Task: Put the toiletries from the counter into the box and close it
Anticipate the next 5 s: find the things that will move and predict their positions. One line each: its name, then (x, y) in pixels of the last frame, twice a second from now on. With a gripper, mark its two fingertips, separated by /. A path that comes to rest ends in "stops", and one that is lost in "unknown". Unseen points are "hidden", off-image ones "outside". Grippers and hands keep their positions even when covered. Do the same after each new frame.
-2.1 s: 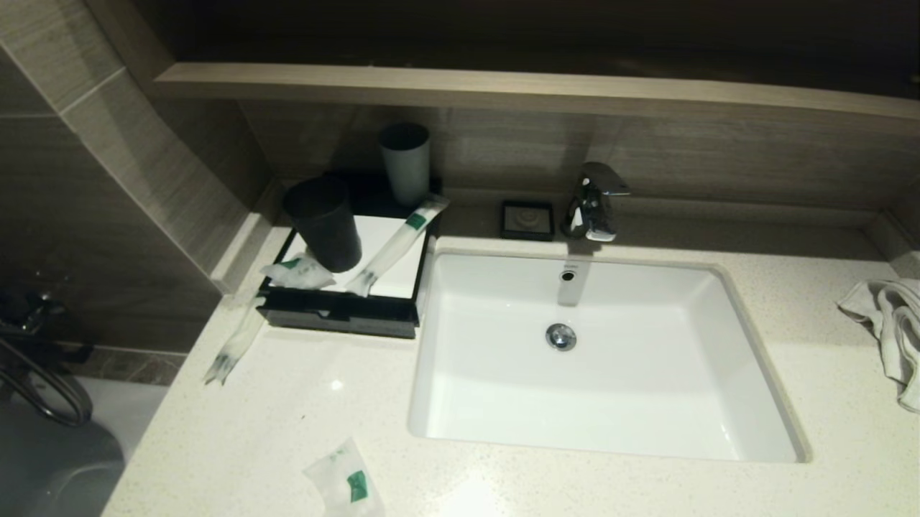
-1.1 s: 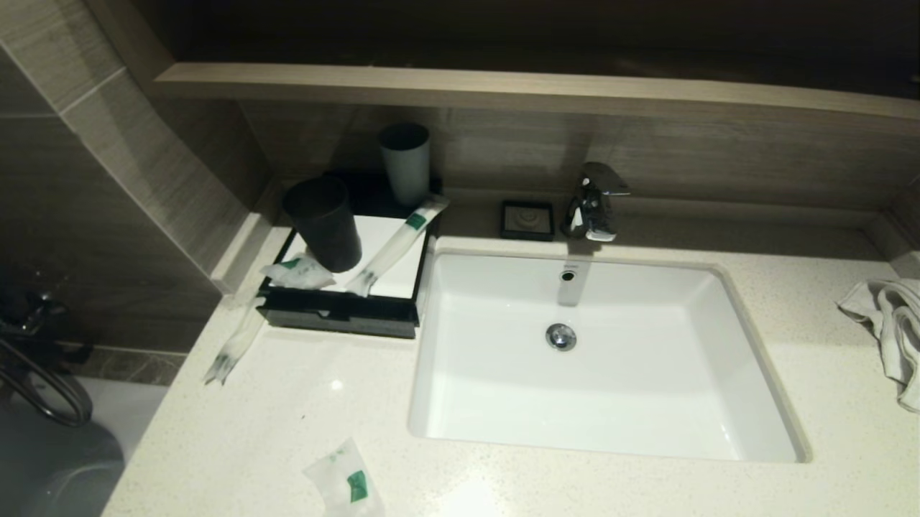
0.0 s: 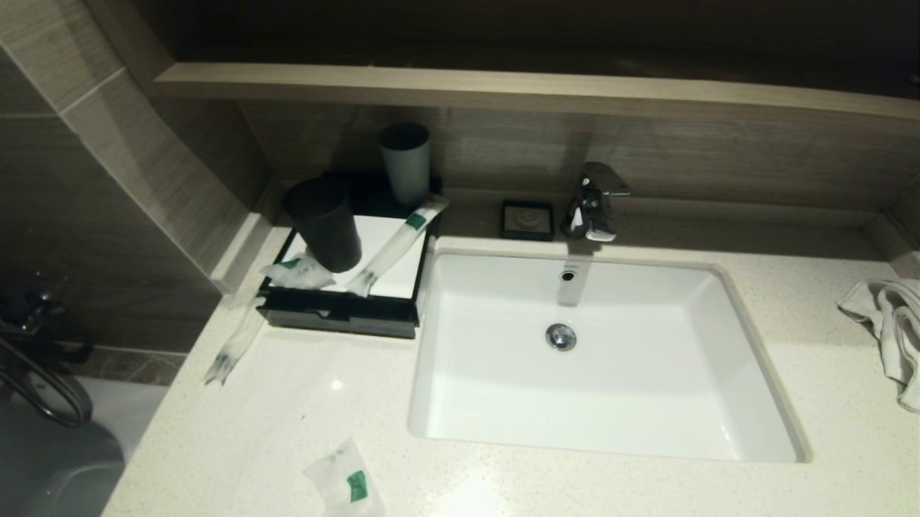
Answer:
robot's left gripper: outside outside outside (94, 300)/(97, 300) (185, 270)/(188, 270) (234, 245)/(254, 247) (255, 229)/(313, 237) (263, 218)/(333, 230) (280, 217)/(353, 230) (288, 225)/(360, 239) (290, 232)/(361, 244)

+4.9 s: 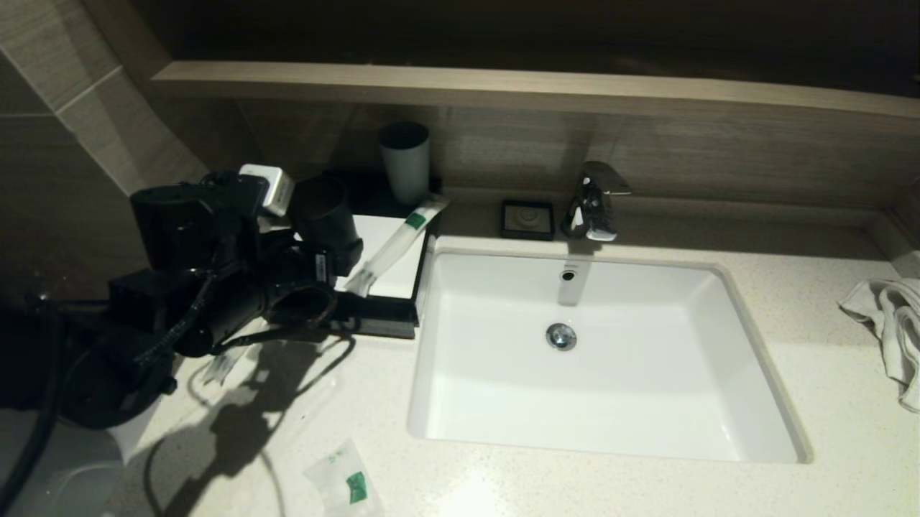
black cup: (325, 224) (325, 224) (325, 224) (325, 218) (325, 212) (324, 192) (328, 174) (327, 163) (328, 159) (331, 157) (335, 155)
robot's left gripper: (289, 231)/(361, 243) (294, 237)/(364, 250) (298, 239)/(367, 251) (308, 239)/(357, 248) (313, 237)/(354, 244) (309, 212)/(351, 218) (314, 198)/(354, 204) (311, 184)/(350, 190) (313, 175)/(352, 180) (319, 176)/(357, 182) (324, 174)/(361, 180)

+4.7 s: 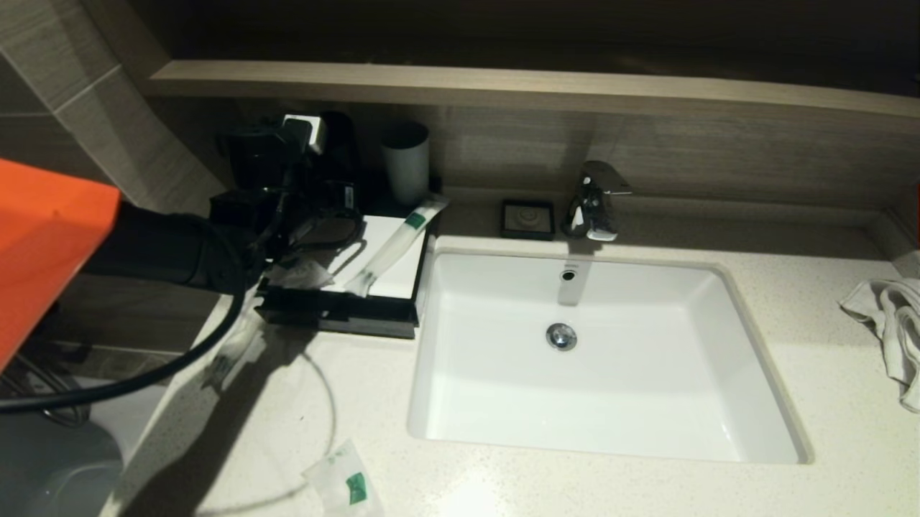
robot's left gripper: (322, 173)/(359, 178) (326, 177)/(362, 183) (328, 175)/(364, 181) (329, 171)/(365, 177) (325, 173)/(371, 181) (317, 170)/(374, 179) (301, 182)/(365, 193) (267, 186)/(339, 195) (265, 213)/(278, 215) (256, 271)/(258, 272) (270, 308)/(271, 308)

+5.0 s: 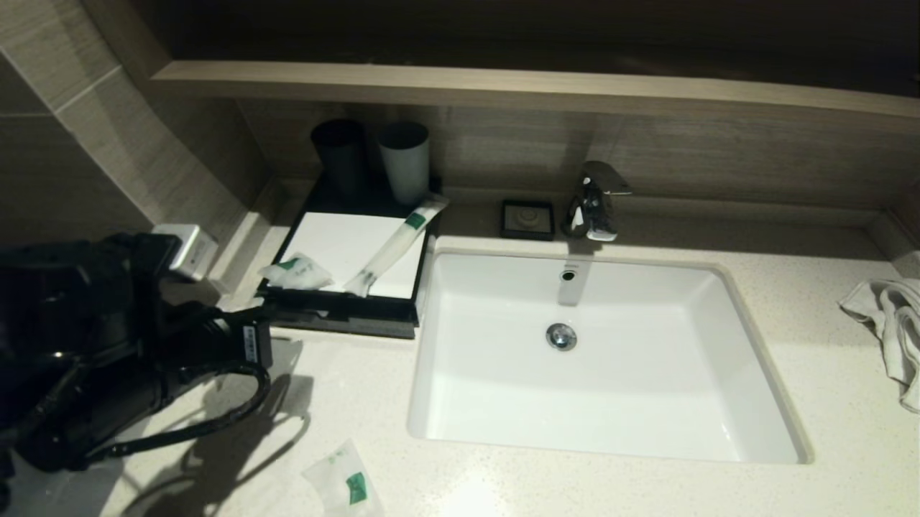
robot's left gripper: (270, 308)/(271, 308) (289, 325)/(291, 325) (311, 329)/(313, 329) (318, 327)/(320, 327) (324, 323)/(326, 323) (328, 323)/(329, 323) (330, 318)/(331, 318) (332, 314)/(334, 315) (332, 312)/(334, 313) (332, 316)/(333, 316) (327, 329)/(328, 329)

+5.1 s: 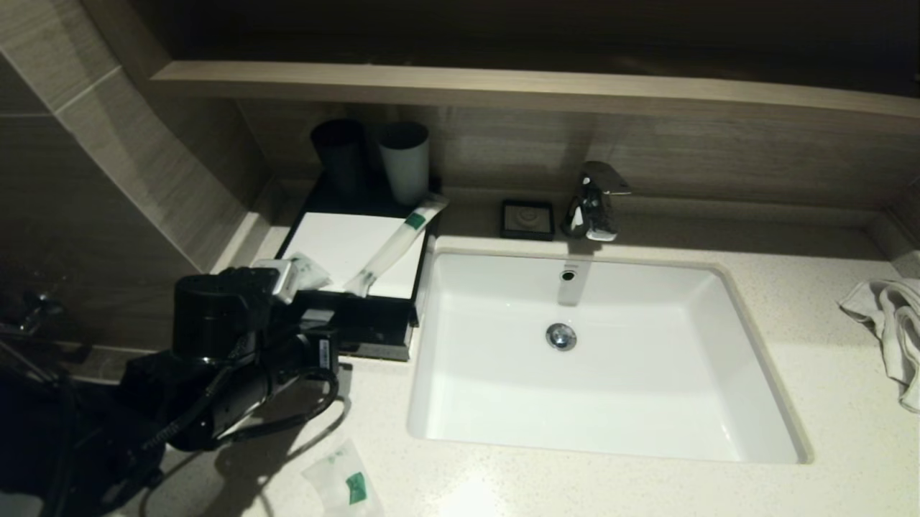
black box drawer: (341, 302) (340, 304) (340, 306) (339, 307) (339, 307) (339, 307) (338, 311) (334, 320) (331, 327) stops
wrapped comb with green label: (331, 297) (330, 299) (330, 301) (329, 303) (329, 303) (329, 303) (328, 307) (324, 316) (321, 323) stops
robot's left gripper: (326, 330)/(327, 330) (318, 333)/(320, 334) (310, 343)/(312, 343) (315, 314)/(317, 314) (317, 310)/(319, 310) (320, 320)/(322, 320) (316, 335)/(318, 336) (308, 353)/(310, 353) (299, 370)/(300, 370) (283, 392)/(285, 392) (276, 385)/(278, 386)

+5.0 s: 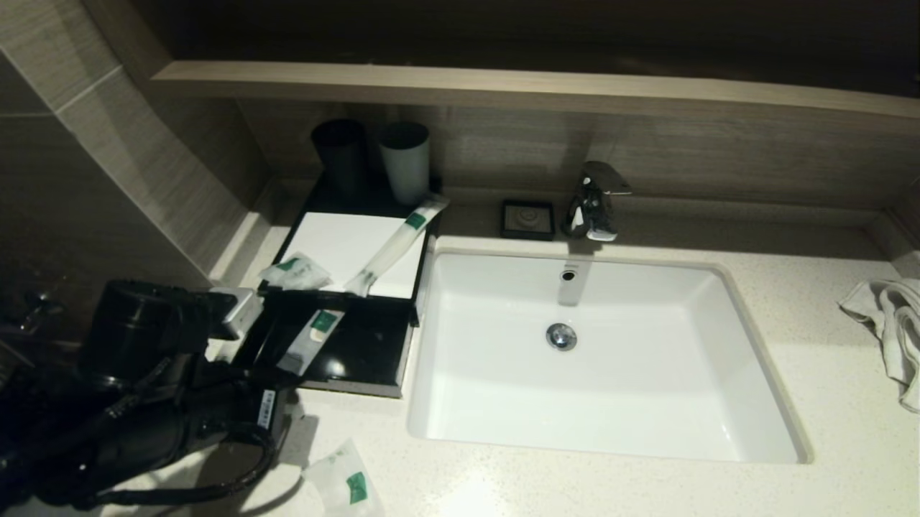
black box drawer: (329, 332) (329, 332) (329, 332) (329, 332) (327, 337) (323, 348) (322, 351) stops
wrapped comb with green label: (319, 327) (319, 327) (319, 327) (319, 327) (317, 333) (315, 341) (314, 343) stops
robot's left gripper: (276, 385)/(278, 386) (287, 344)/(289, 344) (309, 341)/(311, 341) (316, 352)/(318, 352) (310, 371)/(312, 371) (302, 388)/(304, 389) (292, 386)/(294, 386) (286, 376)/(289, 376) (276, 444)/(278, 445) (271, 468)/(302, 489) (263, 476)/outside

